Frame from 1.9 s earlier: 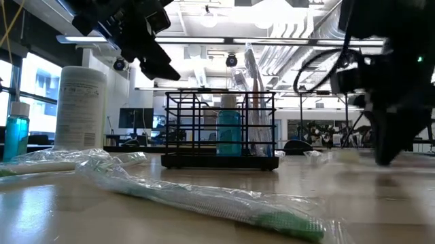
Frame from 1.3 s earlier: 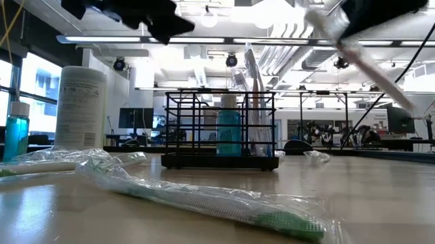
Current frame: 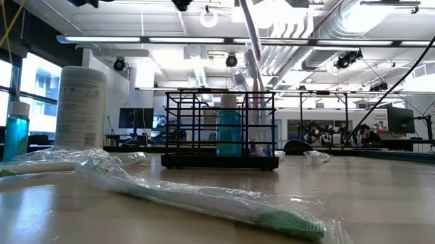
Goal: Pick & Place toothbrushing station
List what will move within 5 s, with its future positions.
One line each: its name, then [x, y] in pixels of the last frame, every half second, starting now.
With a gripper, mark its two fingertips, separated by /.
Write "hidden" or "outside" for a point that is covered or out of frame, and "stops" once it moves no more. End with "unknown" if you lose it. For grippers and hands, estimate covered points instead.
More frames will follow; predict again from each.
wrapped white toothbrush: [246, 11] [247, 13] [246, 17] [230, 22] [184, 17] [177, 34] [184, 55] [190, 81] [190, 92] [188, 97] [190, 97]
robot's left gripper: outside outside outside outside outside outside [192, 17]/[192, 14] [201, 45]/[201, 43] [204, 59]/[204, 57] [201, 66]/[201, 61] [203, 63]/[203, 56]
robot's right gripper: outside outside outside outside outside [293, 5]/[295, 15] [289, 10]/[291, 20] stops

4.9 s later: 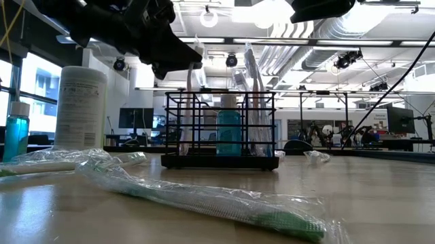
robot's left gripper: [202, 65]/[202, 59] [204, 63]/[203, 50] [207, 61]/[206, 48] [177, 60]/[175, 47] [88, 71]/[82, 60] outside outside outside outside outside outside
robot's right gripper: [292, 9]/[291, 21] [292, 10]/[291, 22] [292, 9]/[291, 22] [293, 10]/[291, 22] [292, 17]/[292, 28] [289, 25]/[286, 34] [277, 19]/[274, 30] [276, 17]/[272, 30] [276, 17]/[272, 30] [278, 12]/[273, 29] outside/[270, 15]

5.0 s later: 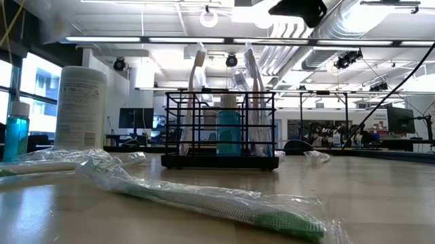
wrapped pink toothbrush: [52, 12] hidden hidden hidden [204, 9] [200, 21] [196, 34] [205, 49] [258, 30] [270, 24] [262, 52]
robot's left gripper: outside outside outside outside outside outside outside/[206, 2] outside/[198, 7] outside [149, 17]/[139, 18] [142, 47]/[132, 49]
robot's right gripper: outside/[270, 15] outside outside outside/[203, 16] outside/[203, 11] outside outside outside outside outside [254, 25]/[254, 26]

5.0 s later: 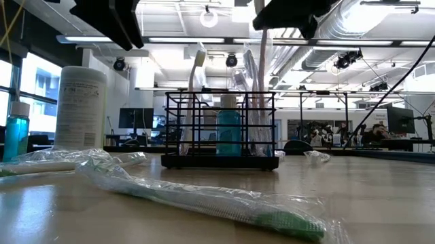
wrapped pink toothbrush: [262, 52] [260, 69] [258, 87] [257, 98] stops
robot's left gripper: [142, 47]/[132, 49] [137, 49]/[128, 48] [135, 50]/[125, 48] [128, 63]/[117, 63] [110, 53]/[98, 48] [27, 45]/[25, 40] [29, 47]/[47, 48] [10, 50]/[35, 51] outside/[17, 75] [1, 93]/[28, 95] [10, 97]/[37, 99]
robot's right gripper: [254, 25]/[254, 26] [248, 57]/[248, 57] [244, 72]/[245, 73] [244, 64]/[250, 72] [254, 38]/[260, 52] outside/[274, 15] outside/[276, 17] [278, 0]/[277, 19] outside/[276, 19] [279, 2]/[277, 20] [281, 6]/[279, 23]

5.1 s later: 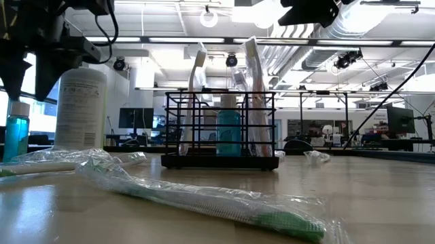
blue mouthwash bottle: [17, 133] [17, 133] [17, 133] [17, 133] [17, 133] [18, 133] [23, 129] [83, 61] [162, 8] [198, 16] [213, 46]
robot's left gripper: [12, 99]/[38, 101] [6, 103]/[32, 106] outside/[12, 139] outside/[18, 142] outside/[21, 142] [1, 141]/[25, 142] [12, 141]/[22, 142] [88, 78]/[94, 74] outside [195, 23]/[201, 17] [211, 55]/[217, 49]
robot's right gripper: [281, 6]/[279, 23] [281, 7]/[280, 25] [282, 9]/[280, 26] [282, 8]/[280, 26] [282, 8]/[280, 26] [282, 8]/[280, 26] [282, 9]/[280, 26] [282, 9]/[280, 26] [285, 11]/[283, 28] [293, 5]/[289, 24] outside/[311, 21]

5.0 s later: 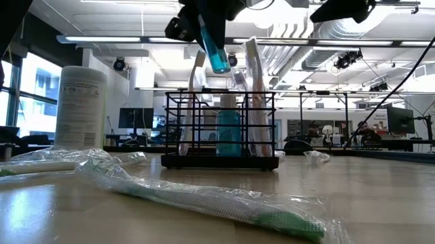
blue mouthwash bottle: [213, 46] [208, 64] [207, 74] [208, 76] [208, 87] [210, 95] [209, 99] [211, 102] [213, 108] [213, 108] [213, 119]
robot's left gripper: [211, 55]/[217, 49] [206, 74]/[212, 69] [205, 82]/[211, 79] [205, 83]/[211, 80] [208, 93]/[213, 90] [205, 105]/[210, 103] [205, 108]/[210, 106] [205, 113]/[211, 112] [207, 119]/[213, 117] stops

